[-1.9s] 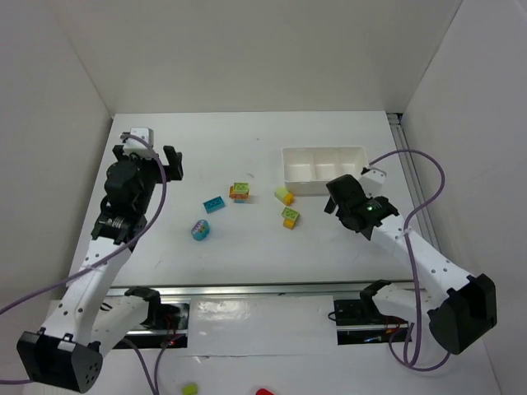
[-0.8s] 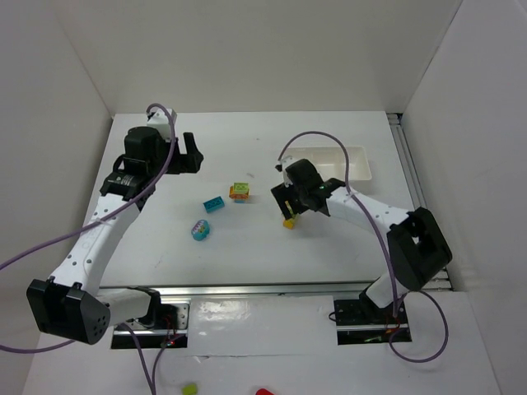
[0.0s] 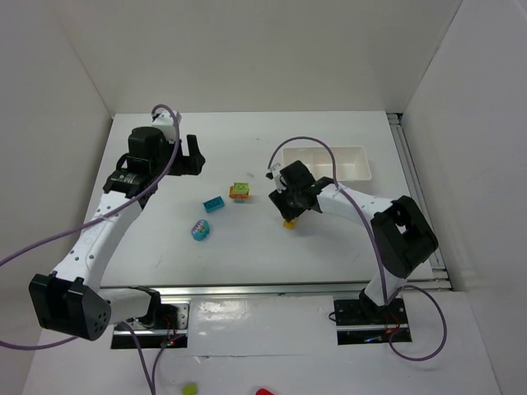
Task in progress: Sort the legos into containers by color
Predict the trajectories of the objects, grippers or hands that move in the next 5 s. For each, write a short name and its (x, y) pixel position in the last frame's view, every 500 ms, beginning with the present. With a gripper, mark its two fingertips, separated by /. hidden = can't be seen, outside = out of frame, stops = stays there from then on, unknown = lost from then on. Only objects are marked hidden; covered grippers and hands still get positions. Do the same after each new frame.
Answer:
lime green square brick: hidden hidden hidden (270, 192) (268, 193) (274, 187) (312, 160) (336, 167) (325, 169) (322, 170) hidden
yellow-orange brick: (289, 223) (283, 216) (274, 201) (262, 195) (260, 194) (259, 194) (256, 193) hidden (290, 170) (299, 173) (299, 167)
robot's left gripper: (176, 157)/(203, 159) (180, 159)/(205, 161) (218, 171)/(236, 180) (250, 189)/(263, 212) (254, 186)/(266, 205) (259, 191)/(265, 201) (253, 191)/(260, 200) (266, 181)/(273, 186) (279, 169)/(287, 172) (292, 154)/(314, 161) (252, 155)/(278, 161)
robot's right gripper: (283, 217)/(293, 208) (287, 220)/(294, 214) (277, 188)/(286, 184) (264, 191)/(269, 194) (261, 189)/(264, 193) (264, 189)/(268, 193) (308, 159)/(314, 164) (335, 166)/(344, 170) (320, 162)/(336, 167) (340, 154)/(362, 165) (310, 184)/(333, 188)

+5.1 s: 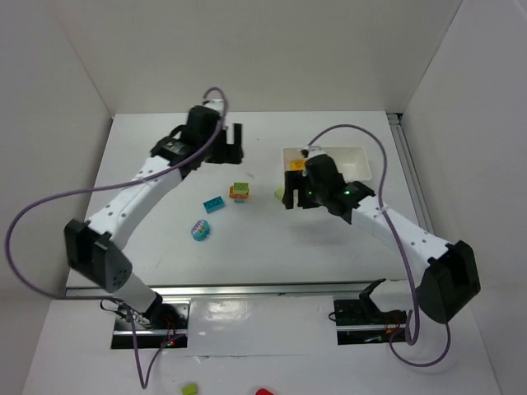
teal rounded printed brick: (200, 230) (200, 230) (200, 230) (209, 230) (218, 224) (246, 221) hidden (274, 220) (276, 218) (296, 185) (347, 158)
robot's left gripper: (214, 152)/(242, 155) (176, 217)/(204, 215) (190, 227)/(214, 227) (202, 228)/(217, 229) (213, 221)/(228, 223) (242, 216)/(256, 220) (258, 217)/(268, 227) (268, 216)/(276, 227) (266, 214)/(275, 225) (248, 198)/(266, 216) (203, 194)/(226, 200)
robot's right gripper: (284, 200)/(307, 197) (251, 210)/(274, 205) (281, 183)/(305, 183) (316, 172)/(339, 178) (315, 180)/(337, 186) (298, 201)/(316, 207) (287, 201)/(303, 208) (272, 208)/(285, 216) (268, 217)/(274, 220) (291, 181)/(299, 184) (355, 149)/(364, 153)

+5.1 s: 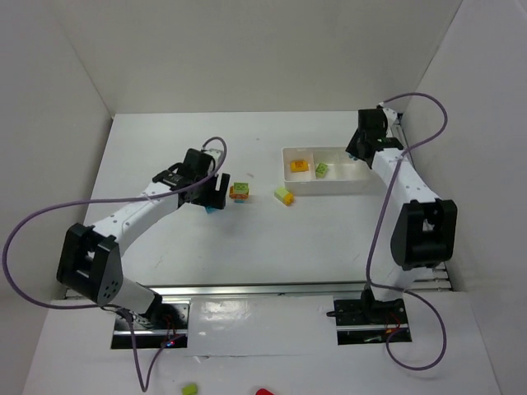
teal rounded printed brick: (355, 155) (349, 166) (348, 165) (348, 165) (348, 165) hidden hidden (348, 165) stops
teal rectangular brick: (214, 204) (214, 204) (216, 206) (217, 209) (222, 207) (235, 200) (252, 198) (262, 191) (321, 153) (353, 155) (350, 170)
robot's left gripper: (200, 198)/(223, 203) (195, 200)/(218, 205) (210, 198)/(227, 203) (207, 203)/(229, 209) (215, 210)/(223, 213) (230, 198)/(237, 201) (248, 197)/(254, 202) (248, 192)/(255, 197) (219, 178)/(242, 186) (207, 182)/(233, 184) (220, 181)/(243, 183)
robot's right gripper: (354, 149)/(363, 154) (344, 145)/(366, 154) (352, 127)/(376, 139) (349, 133)/(373, 145) (344, 136)/(367, 146) (277, 182)/(294, 188) (252, 179)/(266, 187) (251, 186)/(255, 189) (323, 142)/(328, 146) (358, 145)/(365, 149) (353, 138)/(370, 147)

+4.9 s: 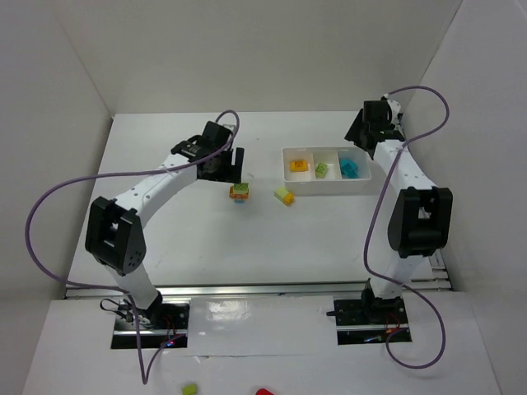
light green square brick: (240, 188) (240, 188) (239, 188) (244, 181) (247, 181) (249, 186) (248, 187) (248, 187) (246, 176) (254, 164) (282, 154)
orange rounded printed brick: (239, 194) (239, 194) (238, 194) (245, 186) (250, 188) (252, 193) (252, 195) (252, 195) (260, 203) (268, 207) (274, 214)
small teal square brick: (239, 200) (239, 200) (238, 200) (247, 193) (252, 194) (255, 199) (255, 202) (255, 202) (263, 211) hidden (273, 208)
robot's left gripper: (216, 178)/(240, 181) (230, 184)/(255, 188) (230, 188)/(247, 190) (238, 182)/(252, 185) (245, 178)/(257, 181) (246, 185)/(258, 188) (248, 187)/(259, 190) (247, 187)/(258, 190) (244, 176)/(256, 177) (253, 165)/(264, 166) (282, 153)/(292, 154)
robot's right gripper: (352, 137)/(369, 146) (352, 146)/(372, 156) (351, 154)/(371, 164) (323, 166)/(342, 170) (273, 213)/(291, 196) (255, 202)/(273, 184) (247, 196)/(259, 183) (248, 194)/(256, 188) (257, 202)/(265, 197) (263, 204)/(274, 198) (308, 159)/(332, 159)

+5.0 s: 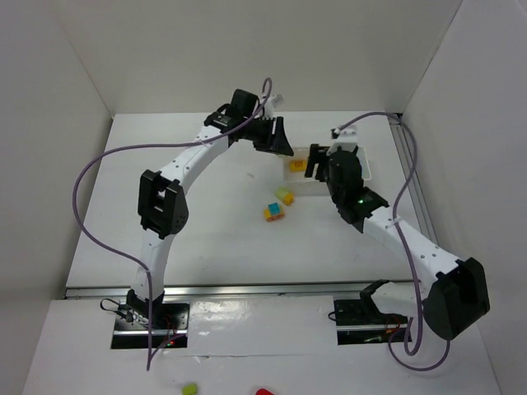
light green square brick: (282, 154) hidden (330, 173) (330, 173) (331, 172) (331, 172) hidden hidden hidden (331, 172) (331, 172)
orange rounded printed brick: (274, 214) (274, 214) (274, 214) (274, 214) (274, 214) (274, 213) (281, 184) (275, 188) (271, 188) (275, 174) (298, 167)
small teal square brick: (273, 208) (273, 208) (273, 208) (273, 208) (273, 208) hidden (286, 174) (280, 184) (285, 185) (325, 165) (352, 165)
robot's left gripper: (282, 153)/(292, 154) (323, 154)/(331, 155) (323, 160)/(338, 159) (254, 138)/(276, 139) (201, 177)/(224, 172) (200, 176)/(223, 171) (237, 186)/(256, 196) (256, 187)/(272, 205) (264, 194)/(270, 201) (271, 174)/(278, 179) (296, 164)/(304, 167)
robot's right gripper: (308, 159)/(332, 159) (357, 163)/(380, 177) (364, 166)/(388, 182) (314, 186)/(340, 190) (269, 208)/(293, 202) (271, 209)/(280, 206) (282, 178)/(290, 178) (270, 189)/(274, 191) (271, 188)/(275, 191) (321, 163)/(328, 167) (349, 161)/(357, 165)

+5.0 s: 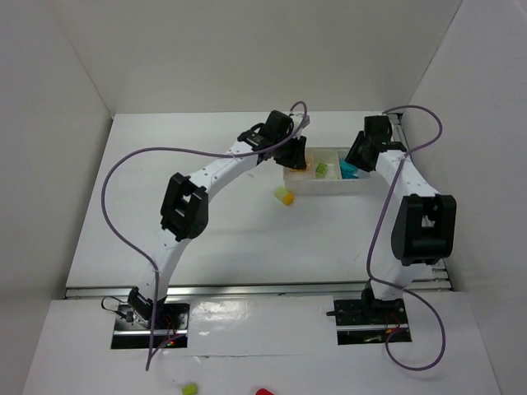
small teal square brick: (352, 165) (357, 175) stops
pale green and yellow brick pair: (284, 195) (284, 195) (284, 195) (284, 195) (282, 194) (276, 201) (273, 202) (269, 203) (270, 202) (276, 200) (278, 197)
robot's left gripper: (296, 164)/(304, 167) (287, 156)/(307, 162) (264, 180)/(282, 187) (224, 186)/(247, 187) (221, 187)/(243, 188) (224, 190)/(245, 191) (223, 189)/(244, 191) (222, 189)/(243, 190) (223, 190)/(244, 191) (238, 197)/(255, 192) (260, 198)/(271, 189)
robot's right gripper: (349, 161)/(357, 165) (350, 147)/(368, 155) (327, 185)/(347, 190) (287, 216)/(306, 210) (282, 200)/(294, 196) (270, 207)/(284, 200) (264, 206)/(280, 195) (261, 215)/(275, 205) (269, 213)/(277, 208) (277, 207)/(285, 202) (276, 208)/(284, 203)

